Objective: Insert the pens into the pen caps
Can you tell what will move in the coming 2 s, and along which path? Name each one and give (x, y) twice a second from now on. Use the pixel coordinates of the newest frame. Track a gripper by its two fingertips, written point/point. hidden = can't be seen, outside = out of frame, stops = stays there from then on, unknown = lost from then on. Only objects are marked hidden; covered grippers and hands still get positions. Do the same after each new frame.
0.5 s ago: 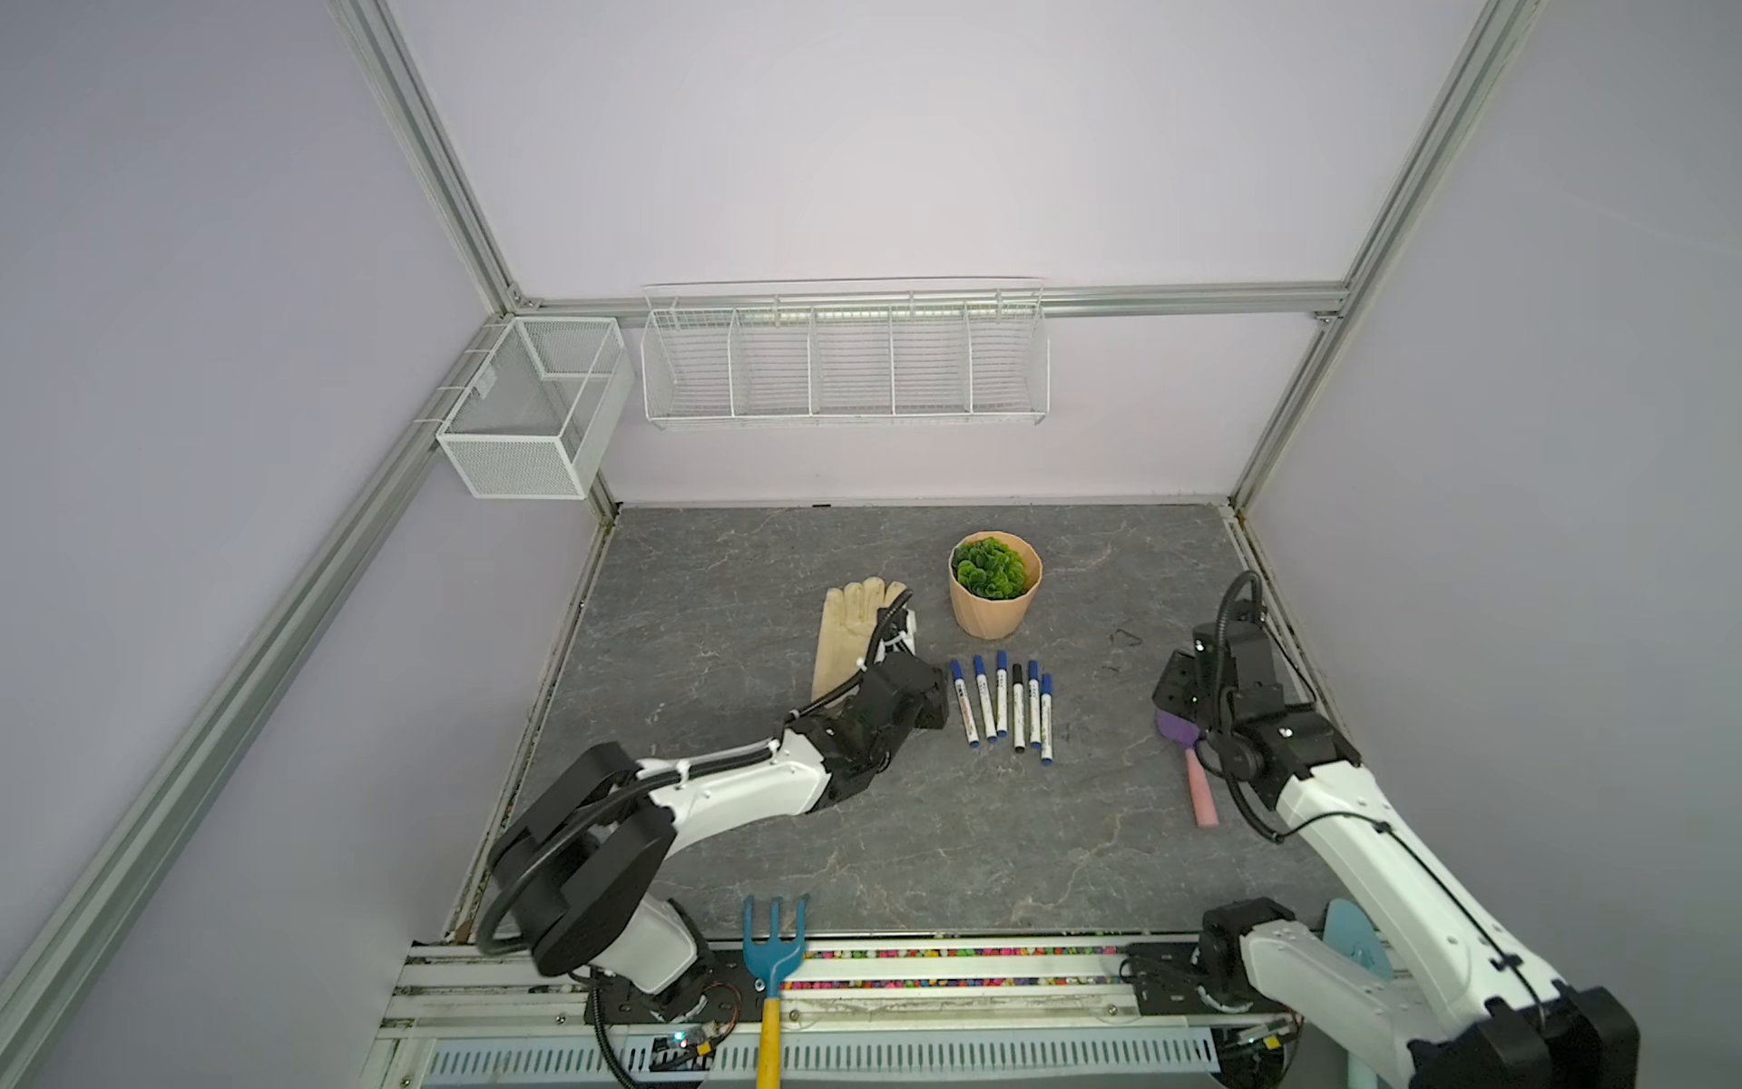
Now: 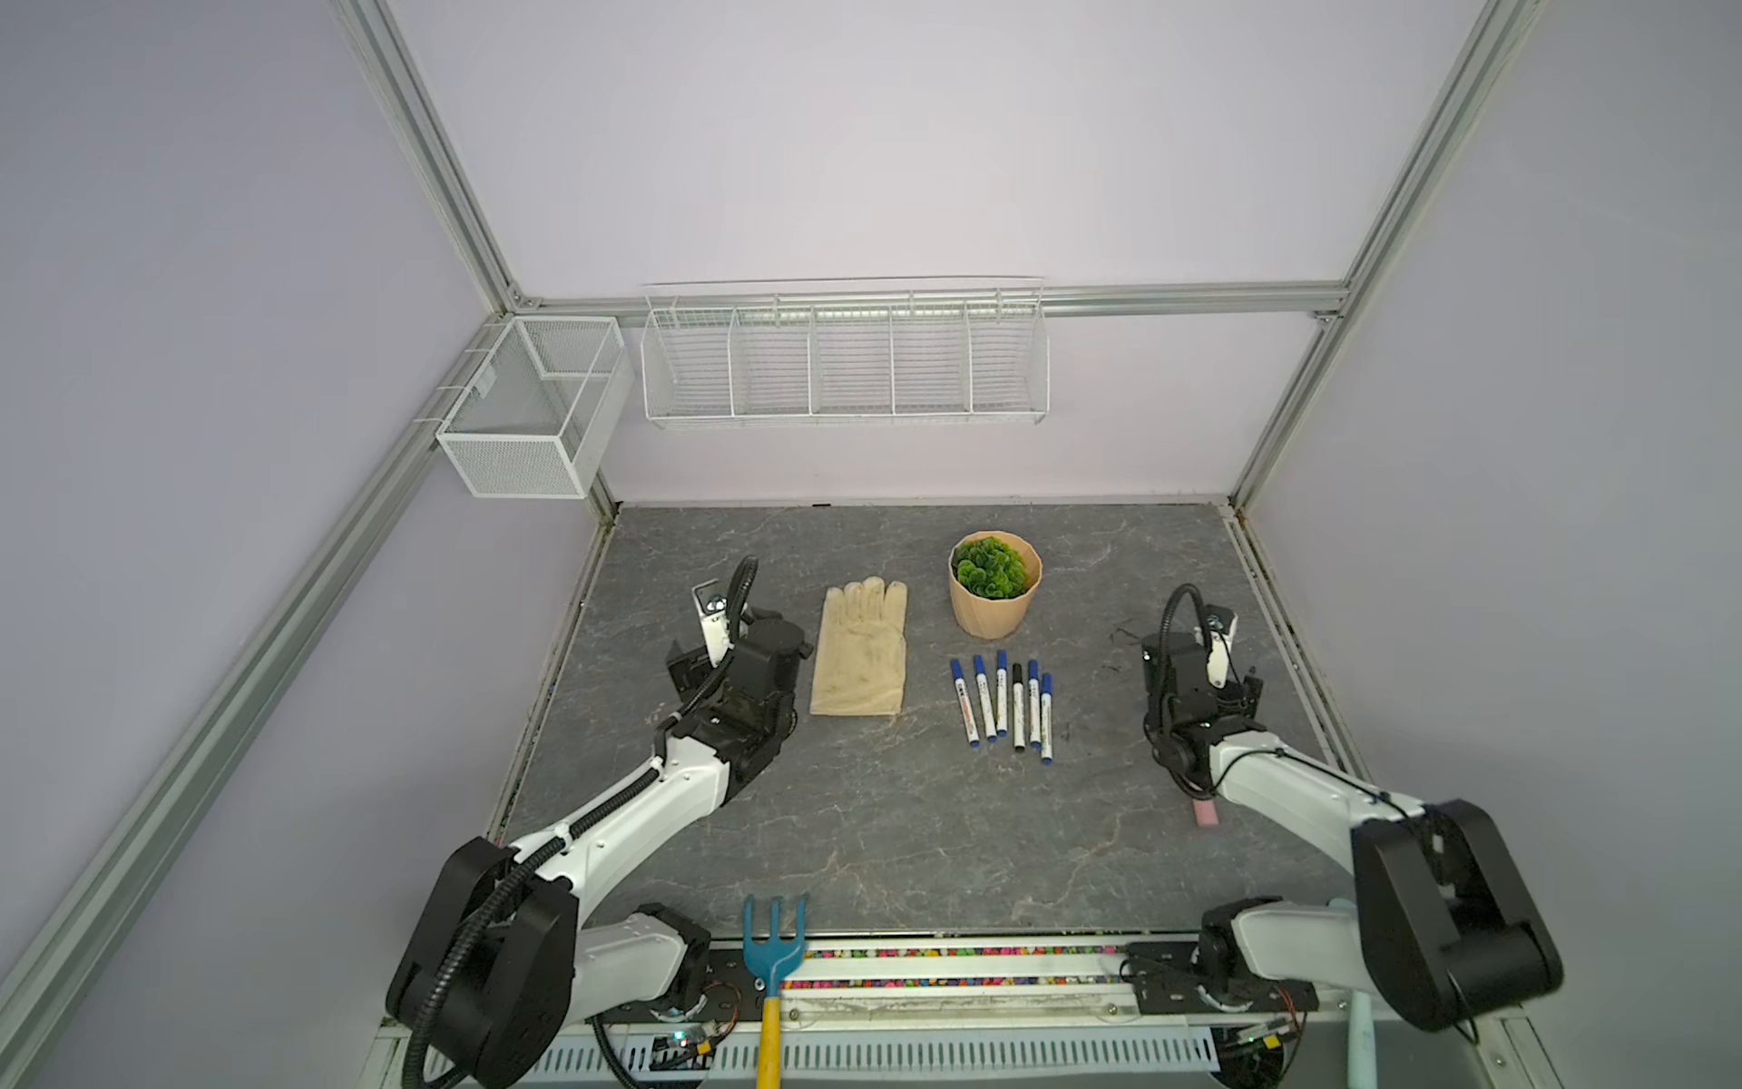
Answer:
left gripper: (675, 648)/(800, 640) (646, 675)/(771, 662) (636, 671)/(747, 656) (637, 666)/(729, 645) (630, 668)/(720, 638)

